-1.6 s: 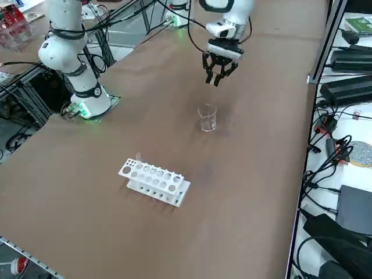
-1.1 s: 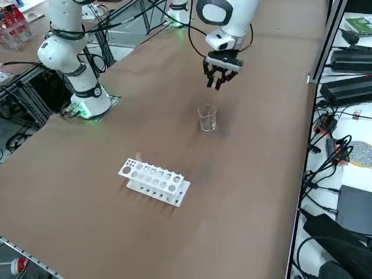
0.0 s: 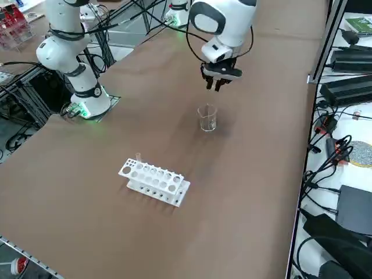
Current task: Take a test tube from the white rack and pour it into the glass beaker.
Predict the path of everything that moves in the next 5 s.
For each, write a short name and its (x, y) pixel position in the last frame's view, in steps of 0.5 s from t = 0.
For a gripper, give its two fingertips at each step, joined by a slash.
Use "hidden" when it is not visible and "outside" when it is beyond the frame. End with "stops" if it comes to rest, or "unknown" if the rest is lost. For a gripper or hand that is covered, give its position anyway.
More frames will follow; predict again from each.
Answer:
clear test tube: (212, 91) hidden hidden hidden hidden (201, 85) (202, 86) (205, 88) (207, 90) stops
gripper: (210, 89)/(215, 90) (207, 89)/(213, 90) (205, 93)/(210, 93) (202, 96)/(207, 96) (203, 95)/(208, 95) (200, 96)/(206, 95) (202, 94)/(207, 94) (205, 94)/(210, 93) (203, 97)/(208, 97) stops

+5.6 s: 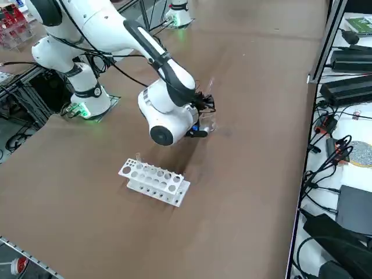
clear test tube: (208, 91) (208, 91) (208, 91) hidden hidden hidden hidden (173, 149) (175, 153) (174, 157) (171, 161)
gripper: (204, 97)/(208, 97) (204, 97)/(208, 97) (204, 95)/(209, 95) (200, 94)/(205, 94) (189, 96)/(194, 95) (168, 113)/(174, 112) (156, 132)/(163, 133) (171, 143)/(178, 145) (172, 148)/(179, 151) (171, 149)/(177, 152) (169, 154)/(174, 156)

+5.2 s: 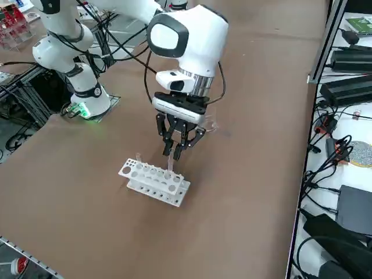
clear test tube: (170, 163) (169, 166) (168, 169) (167, 171) (166, 172) (166, 174) (165, 176) (165, 178) stops
gripper: (168, 155)/(174, 158) (166, 157)/(172, 159) (165, 160)/(171, 162) (165, 162)/(171, 164) (163, 162)/(168, 164) (163, 164)/(169, 167) (162, 165)/(168, 167) (158, 163)/(167, 168) (152, 156)/(175, 167) (146, 133)/(172, 145) (158, 103)/(184, 108)

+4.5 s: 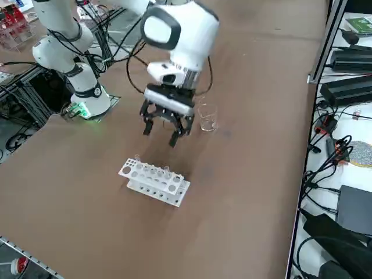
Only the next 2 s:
gripper: (146, 133)/(172, 145) (158, 103)/(184, 108) (171, 78)/(194, 73) (169, 43)/(184, 30) (164, 25)/(174, 11)

